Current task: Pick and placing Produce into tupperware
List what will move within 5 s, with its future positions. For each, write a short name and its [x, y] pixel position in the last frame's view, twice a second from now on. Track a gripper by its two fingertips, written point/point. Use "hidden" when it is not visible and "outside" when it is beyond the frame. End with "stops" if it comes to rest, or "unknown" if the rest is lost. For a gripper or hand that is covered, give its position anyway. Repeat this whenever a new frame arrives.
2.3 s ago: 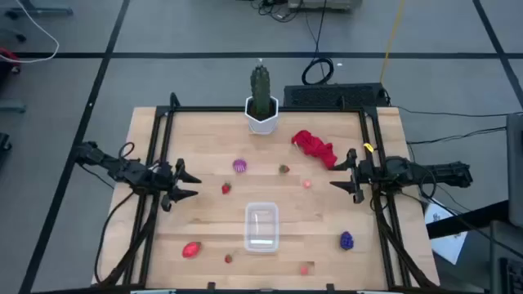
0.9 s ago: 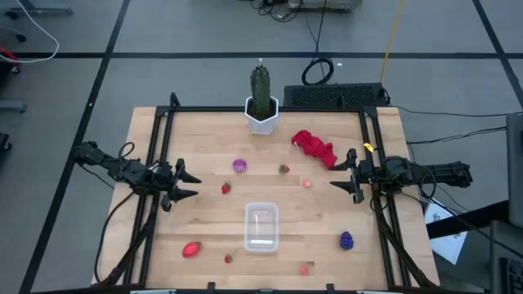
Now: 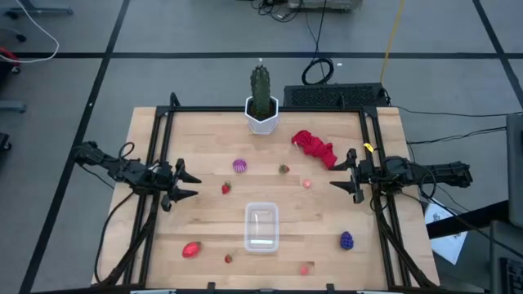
robot's left gripper: [201, 183]/[198, 194] [201, 183]/[198, 194] [201, 183]/[198, 194] [201, 183]/[198, 194] [201, 182]/[198, 193] [200, 180]/[195, 190] [191, 169]/[186, 181] [214, 168]/[217, 180] [226, 169]/[231, 179] [231, 162]/[237, 171] [235, 163]/[240, 173]
robot's right gripper: [329, 182]/[328, 170] [329, 182]/[328, 170] [329, 182]/[328, 170] [329, 182]/[328, 170] [333, 177]/[331, 165] [329, 170]/[330, 157] [312, 164]/[313, 150] [312, 150]/[316, 136] stops

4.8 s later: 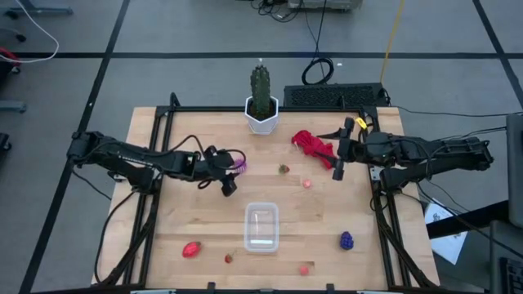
robot's left gripper: [235, 164]/[240, 174] [234, 160]/[241, 173] [231, 157]/[239, 172] [233, 158]/[239, 174] [233, 154]/[239, 169] [235, 153]/[241, 168] [236, 155]/[242, 170] [238, 157]/[243, 172] stops

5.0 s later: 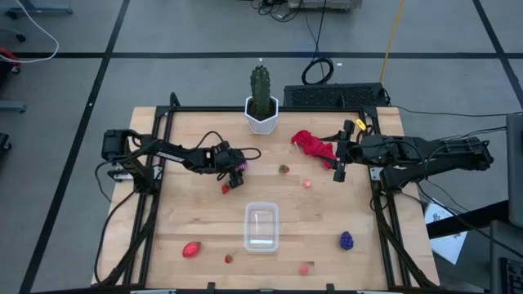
purple striped toy onion: [240, 165] [244, 165] [248, 176] [252, 207] [261, 222] [262, 225] hidden hidden hidden hidden hidden
robot's left gripper: [240, 158]/[244, 170] [243, 158]/[247, 171] [248, 167]/[251, 181] [251, 198]/[254, 214] [258, 215]/[260, 230] stops
robot's right gripper: [316, 153]/[319, 140] [316, 153]/[319, 140] [316, 154]/[319, 140] [318, 146]/[323, 132] [319, 140]/[325, 127] stops

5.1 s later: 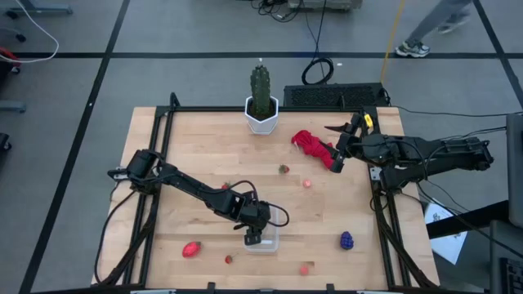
robot's left gripper: [261, 214]/[262, 229] [265, 212]/[266, 227] [265, 213]/[265, 232] [265, 212]/[265, 234] [227, 177]/[236, 198] [218, 177]/[233, 191] stops

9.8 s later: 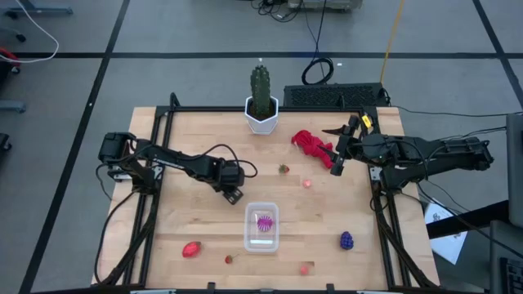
robot's left gripper: [226, 184]/[232, 191] [222, 185]/[228, 193] [223, 186]/[230, 193] [225, 187]/[231, 194] [226, 188]/[230, 192] [225, 188]/[230, 193] [227, 186]/[232, 191] [237, 194]/[240, 200] [247, 204]/[251, 212] [254, 215]/[257, 223] [258, 212]/[261, 220]

